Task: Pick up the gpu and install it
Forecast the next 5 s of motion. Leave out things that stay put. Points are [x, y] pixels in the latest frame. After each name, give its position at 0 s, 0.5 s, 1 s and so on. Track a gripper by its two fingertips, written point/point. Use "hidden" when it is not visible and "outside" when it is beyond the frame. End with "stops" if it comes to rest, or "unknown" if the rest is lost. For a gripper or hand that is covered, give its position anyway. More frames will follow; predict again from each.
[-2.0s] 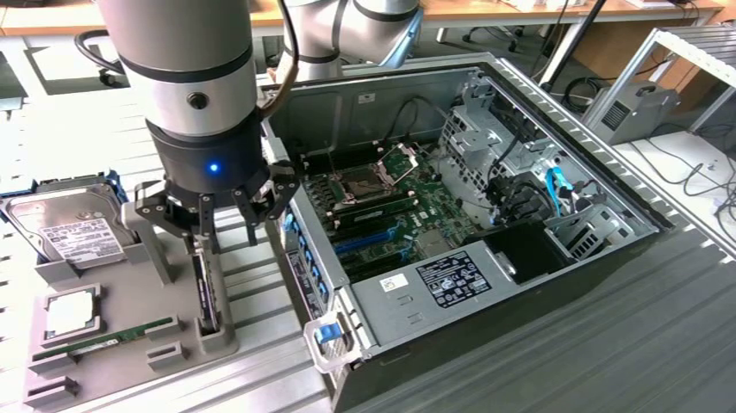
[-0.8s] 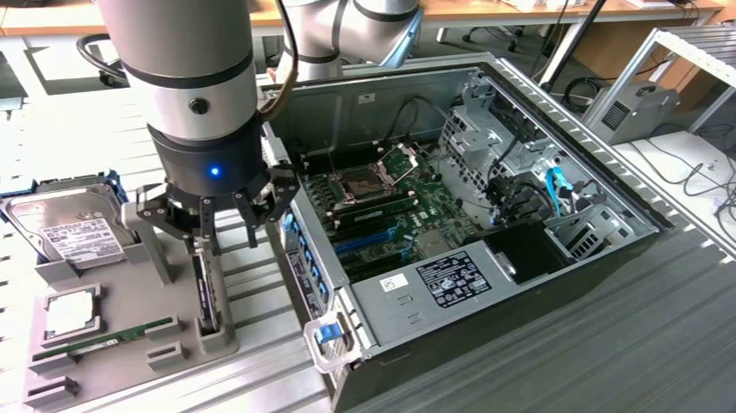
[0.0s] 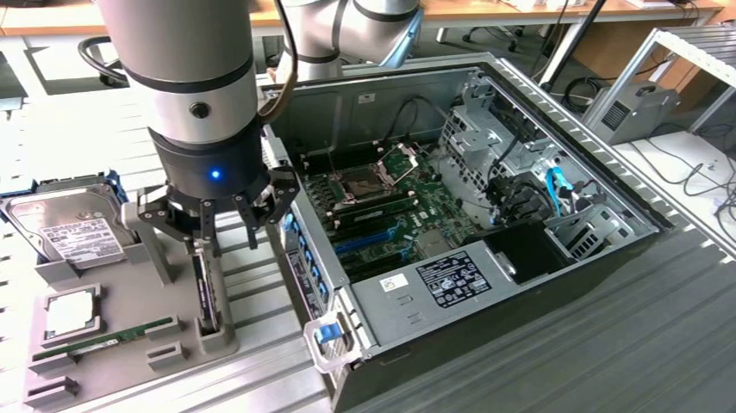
gripper: [252, 243]/[220, 250] [252, 244]/[221, 250] [251, 243]/[220, 250] [247, 245]/[216, 252] [240, 249]/[209, 256] [230, 265]/[199, 272] [218, 263]/[189, 269] [216, 265]/[188, 272] [213, 266]/[191, 271] stops

